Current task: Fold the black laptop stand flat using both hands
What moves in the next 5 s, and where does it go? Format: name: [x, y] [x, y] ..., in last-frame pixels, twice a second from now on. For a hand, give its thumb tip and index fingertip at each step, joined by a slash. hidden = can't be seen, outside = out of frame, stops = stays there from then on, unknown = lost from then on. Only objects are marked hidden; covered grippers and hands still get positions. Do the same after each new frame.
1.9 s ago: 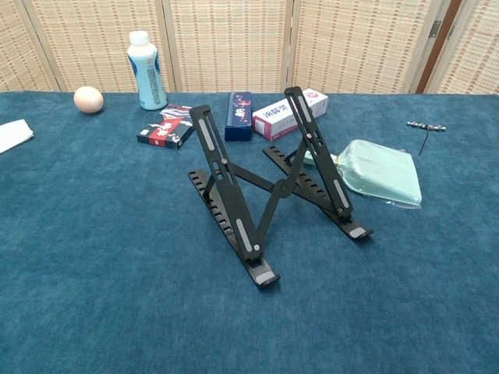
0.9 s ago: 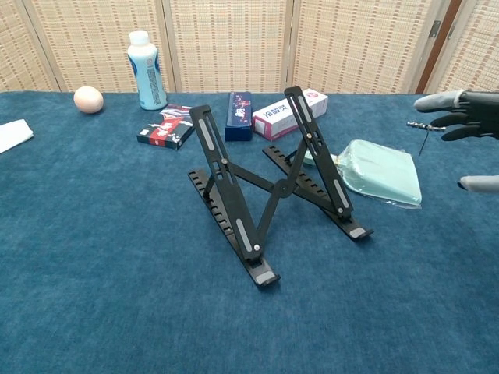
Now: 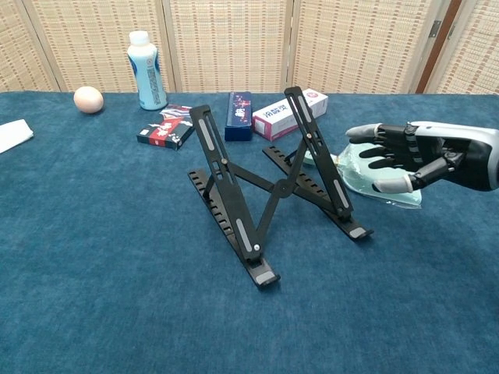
black folding laptop stand: [274, 189] [268, 192] [240, 205] [232, 212] [232, 212] [229, 212] [225, 214] [222, 229] [225, 243] stops
right robot hand: [374, 186]/[347, 134] [340, 196]/[318, 148] [330, 211]/[307, 158] [350, 192]/[325, 137] [337, 148]/[322, 105] [308, 144]/[294, 105] [296, 150]/[273, 107] [338, 197]/[270, 124] [379, 236]/[290, 141] [361, 226]/[281, 136] [347, 230]/[278, 157]

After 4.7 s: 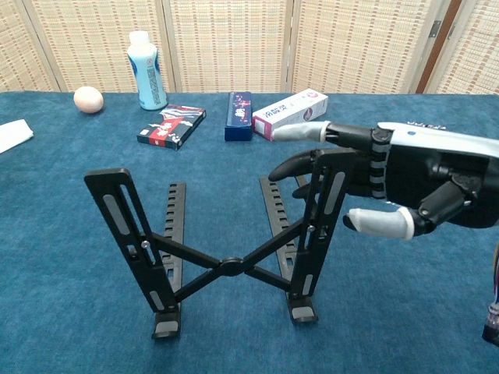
left robot hand: outside outside outside outside [0, 179]/[11, 125] [0, 201]/[75, 146] [29, 213]/[127, 165] [43, 200]/[144, 169] [57, 184]/[153, 171] [71, 175]/[158, 179] [69, 180]/[159, 195]
right robot hand: [345, 220]/[274, 135] [348, 237]/[280, 171] [360, 240]/[287, 190] [394, 204]/[308, 139] [458, 61]/[381, 25] [490, 34]/[413, 0] [497, 48]/[425, 0] [497, 60]/[431, 1] [497, 71]/[433, 6] [497, 79]/[433, 13] [497, 84]/[435, 17]

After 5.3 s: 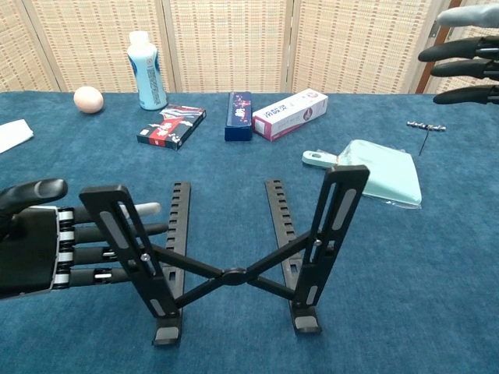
left robot hand: [66, 187]/[159, 207] [41, 155]/[143, 178] [10, 90]/[89, 103] [0, 55]/[42, 48] [0, 60]/[18, 20] [1, 118]/[38, 40] [41, 184]/[97, 97] [94, 212]/[148, 131] [133, 222]/[183, 144] [146, 226]/[193, 150] [147, 228]/[188, 153]
right robot hand: [497, 87]/[438, 19] [490, 126]/[415, 48] [433, 207]/[348, 110] [331, 226]/[270, 130] [287, 163]/[259, 71] [320, 153]/[273, 44] [354, 203]/[279, 98] [358, 241]/[278, 151] [349, 262]/[272, 183] [332, 269]/[258, 196] [317, 268]/[244, 196]

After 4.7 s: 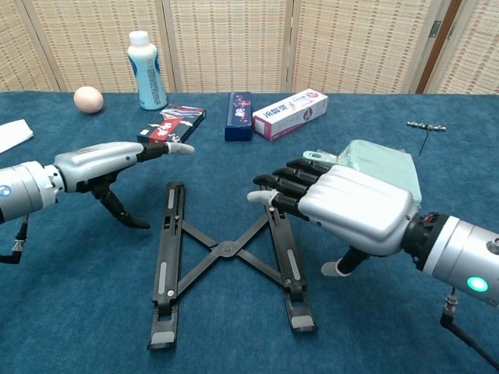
black folding laptop stand: [228, 256] [228, 256] [228, 256] [223, 253] [218, 249] [213, 248] [208, 249] stops
left robot hand: [149, 226]/[193, 150] [146, 229]/[185, 154] [149, 234]/[186, 159] [154, 238]/[191, 162] [160, 240]/[196, 164] [163, 241]/[201, 165] [166, 240]/[206, 163] [153, 226]/[196, 150] [115, 202]/[153, 125] [76, 184]/[108, 106] [60, 179]/[88, 101]
right robot hand: [323, 270]/[249, 197] [313, 266]/[241, 195] [304, 266]/[232, 194] [296, 258]/[223, 188] [283, 250]/[212, 179] [268, 246]/[199, 172] [253, 245]/[183, 169] [253, 246]/[181, 168] [269, 249]/[175, 190] [276, 251]/[172, 221] [260, 257]/[159, 240]

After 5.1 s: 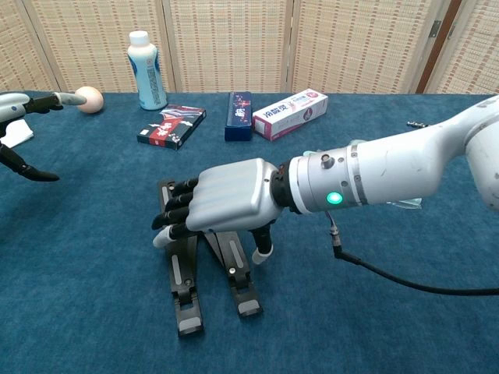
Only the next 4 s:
black folding laptop stand: [205, 251] [195, 250] [184, 249] [173, 247] [166, 248] stops
left robot hand: [58, 178]/[86, 100] [51, 176]/[79, 97] [49, 176]/[76, 97] [47, 177]/[74, 97] [46, 178]/[73, 99] [48, 179]/[74, 99] [40, 174]/[67, 92] [7, 156]/[25, 72] outside
right robot hand: [255, 259]/[155, 243] [238, 262]/[143, 250] [226, 260]/[136, 250] [205, 256]/[124, 247] [190, 252]/[113, 243] [189, 248]/[115, 238] [210, 215]/[135, 192] [375, 141]/[320, 75] outside

